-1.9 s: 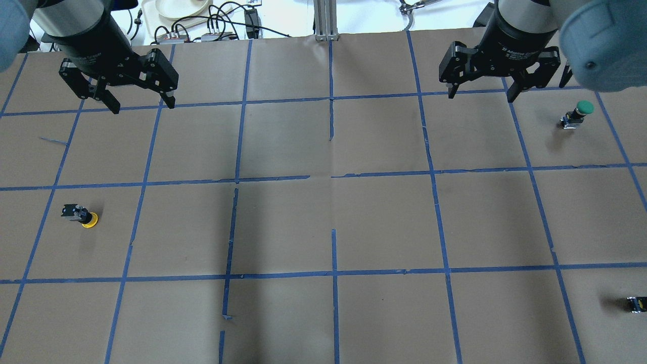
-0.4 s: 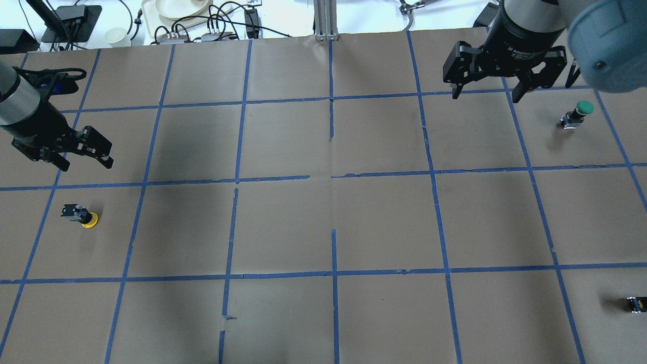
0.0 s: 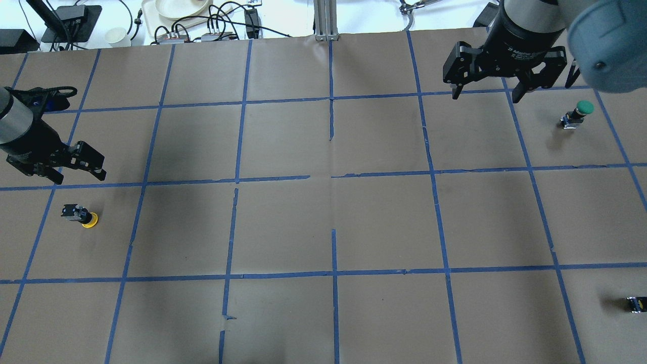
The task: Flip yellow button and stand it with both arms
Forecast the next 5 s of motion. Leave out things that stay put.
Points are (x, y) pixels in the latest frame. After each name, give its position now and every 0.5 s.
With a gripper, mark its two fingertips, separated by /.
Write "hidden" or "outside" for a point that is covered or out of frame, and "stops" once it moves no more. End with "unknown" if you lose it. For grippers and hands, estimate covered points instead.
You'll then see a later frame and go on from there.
yellow push button: (81, 215) (81, 215) (81, 215) (81, 215) (81, 215) (81, 214) (96, 197) (131, 158) (179, 110) (227, 71) (264, 52)
robot's left gripper: (63, 180)/(103, 176) (61, 194)/(100, 190) (47, 211)/(84, 208) (51, 221)/(86, 219) (58, 220)/(83, 220) (65, 219)/(83, 219) (74, 204)/(88, 204) (121, 165)/(134, 164) (179, 122)/(188, 114) (227, 84)/(228, 70) (268, 69)/(266, 53)
robot's right gripper: (457, 95)/(512, 99) (457, 95)/(512, 99) (458, 95)/(512, 99) (457, 95)/(512, 99) (458, 95)/(512, 99) (458, 95)/(513, 99) (458, 95)/(513, 99) (458, 95)/(513, 99) (458, 95)/(513, 99) (482, 77)/(539, 85) (507, 44)/(545, 80)

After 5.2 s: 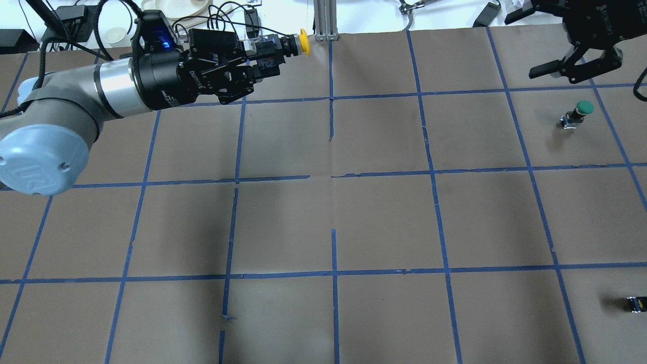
yellow push button: (278, 47) (302, 41) (320, 47) (324, 49) (327, 50) (327, 50) (329, 49) (339, 45) (364, 52) (407, 89) (486, 145)
robot's left gripper: (283, 65)/(280, 48) (305, 61)/(300, 43) (322, 70)/(318, 52) (324, 71)/(321, 53) (326, 71)/(323, 54) (327, 72)/(323, 54) (327, 72)/(324, 54) (325, 80)/(320, 52) (308, 102)/(307, 63) (251, 130)/(268, 102) (181, 147)/(215, 135)
robot's right gripper: (505, 20)/(526, 70) outside/(457, 46) outside/(392, 64) (365, 3)/(376, 66) (344, 15)/(360, 75) (331, 34)/(343, 70) (333, 37)/(341, 63) (336, 32)/(344, 59) (368, 29)/(376, 55) (407, 75)/(422, 93) (477, 135)/(497, 137)

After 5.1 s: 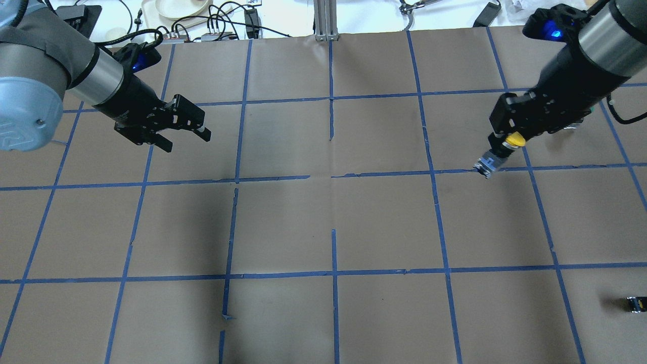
yellow push button: (500, 155) (562, 178) (608, 189) (615, 193) (612, 199) stops
robot's left gripper: (173, 148)/(208, 138) (140, 142)/(182, 138) (136, 128)/(180, 127) (136, 123)/(181, 123) (135, 123)/(179, 122) (136, 122)/(181, 121) (133, 119)/(179, 116) (132, 118)/(178, 114) (131, 115)/(178, 110) stops
robot's right gripper: (492, 144)/(513, 144) (578, 179)/(592, 171) (608, 188)/(616, 174) (618, 192)/(624, 177) (614, 200)/(620, 183) (621, 200)/(638, 170) (632, 191)/outside (636, 139)/outside (554, 88)/(595, 72) (453, 96)/(503, 85) (427, 96)/(478, 89)

